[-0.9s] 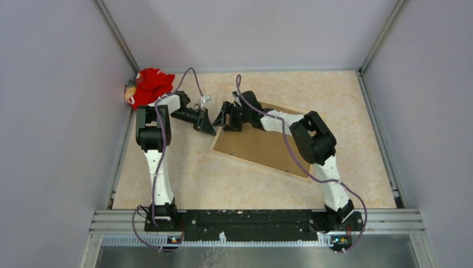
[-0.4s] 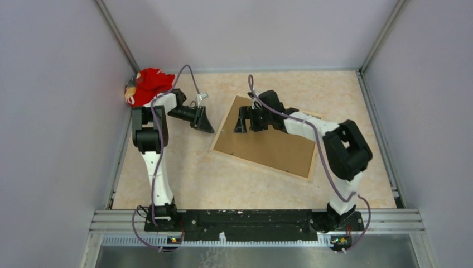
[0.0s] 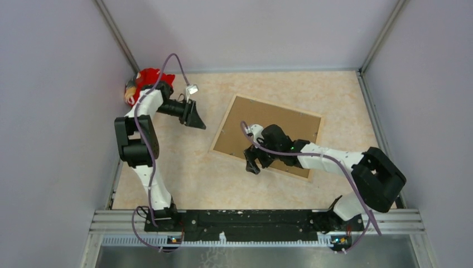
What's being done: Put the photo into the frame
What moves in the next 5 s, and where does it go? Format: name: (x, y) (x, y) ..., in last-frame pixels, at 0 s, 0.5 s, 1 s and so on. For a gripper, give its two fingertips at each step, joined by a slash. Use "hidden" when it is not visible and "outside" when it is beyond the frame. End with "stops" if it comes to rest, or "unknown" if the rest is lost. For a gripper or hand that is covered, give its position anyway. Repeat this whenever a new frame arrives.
white picture frame with photo: (270, 135) (270, 135) (269, 136) (262, 136) (259, 134) (259, 133) (260, 132) (261, 131) (261, 125) (251, 114) (260, 106)
robot's left gripper: (203, 125)/(206, 127) (199, 132)/(203, 141) (197, 127)/(202, 143) (204, 136)/(202, 157) (209, 133)/(205, 145) (209, 129)/(208, 133) (210, 124)/(209, 128) (209, 124)/(209, 128) (208, 111)/(208, 127) (185, 82)/(195, 106) (179, 91)/(192, 109)
robot's right gripper: (247, 168)/(258, 157) (251, 170)/(258, 161) (254, 164)/(254, 163) (238, 153)/(238, 152) (237, 151)/(237, 151) (235, 145)/(240, 140) (238, 154)/(249, 132) (252, 153)/(260, 133) (255, 139)/(257, 133) (246, 118)/(250, 114) (252, 91)/(255, 91)

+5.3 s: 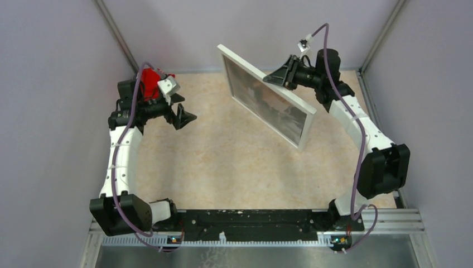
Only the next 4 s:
white picture frame with photo: (267, 101) (281, 94) (281, 112) (264, 127) stops
robot's left gripper: (185, 100)/(196, 116) (217, 101)/(225, 115) (230, 110)/(238, 121) (208, 117)/(217, 126) (206, 120)/(215, 130) (201, 125)/(211, 134) (192, 126)/(206, 133) (184, 138)/(201, 144) (182, 127)/(199, 133)
robot's right gripper: (265, 80)/(267, 81) (288, 67)/(290, 69) (310, 100)/(312, 103) (298, 128)/(300, 131) (293, 125)/(302, 137) (316, 126)/(334, 135) (326, 121)/(346, 128) (331, 132)/(351, 140) (325, 123)/(346, 128)

